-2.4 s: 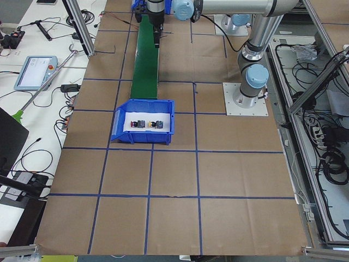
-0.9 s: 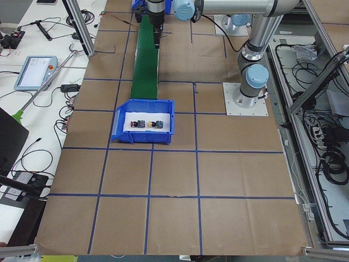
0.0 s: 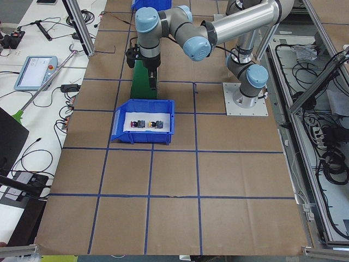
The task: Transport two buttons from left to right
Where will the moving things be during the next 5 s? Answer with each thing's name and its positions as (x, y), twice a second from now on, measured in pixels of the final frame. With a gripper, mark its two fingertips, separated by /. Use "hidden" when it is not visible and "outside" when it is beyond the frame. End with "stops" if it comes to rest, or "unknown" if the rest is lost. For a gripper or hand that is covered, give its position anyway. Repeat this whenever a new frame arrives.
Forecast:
yellow push button: (156, 124) (156, 124) (156, 124) (156, 124) (156, 124) (156, 125) (156, 126) (154, 125) (148, 108) (140, 90) (133, 74)
robot's left gripper: (154, 89)/(154, 75) (150, 108)/(151, 93) (147, 121)/(148, 107) (149, 126)/(150, 112) (155, 129)/(155, 115) (157, 132)/(157, 119) (156, 131)/(156, 122) (155, 128)/(155, 122) (148, 117)/(148, 111) (136, 98)/(137, 91) (133, 77)/(134, 71)

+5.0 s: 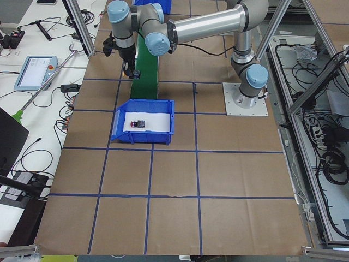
yellow push button: (133, 74) (137, 77) (142, 80) (143, 83) (144, 82) (145, 80) (145, 77) (145, 75) hidden hidden hidden
robot's left gripper: (132, 78)/(134, 72) (137, 80)/(138, 74) (143, 83)/(143, 78) (144, 85)/(145, 80) (141, 84)/(142, 73) (137, 70)/(138, 58) (135, 80)/(137, 68) (135, 98)/(137, 84) (132, 112)/(135, 98) (130, 118)/(134, 104) (130, 124)/(134, 111)

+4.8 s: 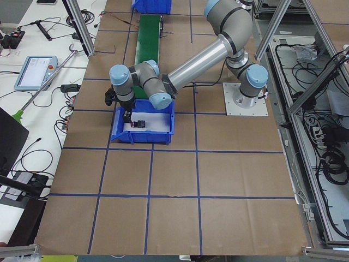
red push button: (138, 124) (138, 124) (138, 124) (138, 124) (137, 122) (137, 114) (139, 102) (141, 89) (143, 77) (143, 77) (142, 82)
robot's left gripper: (130, 122)/(134, 108) (131, 128)/(134, 114) (132, 129)/(135, 116) (133, 125)/(134, 120) (133, 123)/(134, 119) (132, 117)/(133, 112) (132, 103)/(134, 98) (132, 88)/(132, 83) (137, 76)/(138, 72) (140, 82)/(140, 78) (138, 88)/(138, 85)
robot's right gripper: outside outside outside outside outside outside outside outside outside (165, 4)/outside (160, 14)/(161, 7)

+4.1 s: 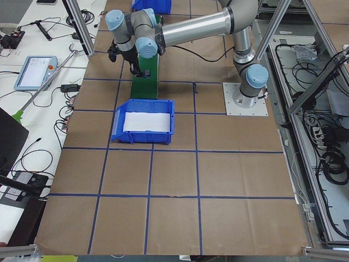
yellow push button: hidden hidden hidden hidden hidden hidden (148, 36) (148, 34) (148, 32) (148, 30) (148, 27)
red push button: (143, 74) (143, 78) (142, 83) (141, 87) (142, 86) (143, 84) (144, 83) (144, 80) (144, 77) (145, 74) (145, 72)
robot's left gripper: (139, 77)/(139, 72) (140, 83)/(140, 79) (137, 90)/(138, 86) (138, 88)/(138, 84) (140, 89)/(141, 84) (136, 86)/(137, 75) (137, 69)/(138, 57) (149, 43)/(149, 32) (160, 40)/(161, 29) (161, 45)/(163, 35) (160, 47)/(161, 36)
robot's right gripper: outside (163, 7)/outside (159, 15)/(161, 9) (158, 17)/(159, 11) (158, 18)/(159, 11) (158, 19)/(160, 12) (157, 20)/(159, 14) (152, 22)/(154, 15) (146, 25)/(149, 19) (147, 31)/(150, 25) (149, 32)/(151, 26)

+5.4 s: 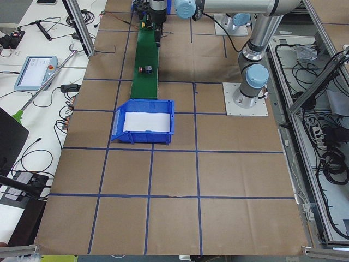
red push button: (145, 69) (145, 67) (146, 65) (146, 62) (146, 60) (146, 57) (146, 55) (147, 53) (147, 50) (147, 48) (147, 46)
robot's right gripper: (151, 29)/(152, 26) (148, 16)/(149, 12) outside outside outside outside (162, 1)/outside (163, 2)/outside (162, 2)/outside outside outside

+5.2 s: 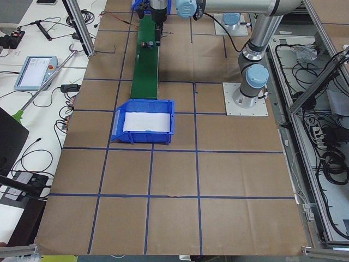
red push button: (147, 45) (147, 43) (147, 41) (147, 39) (148, 37) (148, 35) (148, 33) (148, 31) (148, 29) hidden hidden
robot's right gripper: outside outside (153, 1)/outside (152, 12)/(153, 5) (150, 20)/(151, 14) (147, 27)/(148, 20) (147, 30)/(149, 24) (148, 32)/(150, 26) (150, 34)/(151, 28) (151, 29)/(152, 26) (151, 8)/(152, 5)

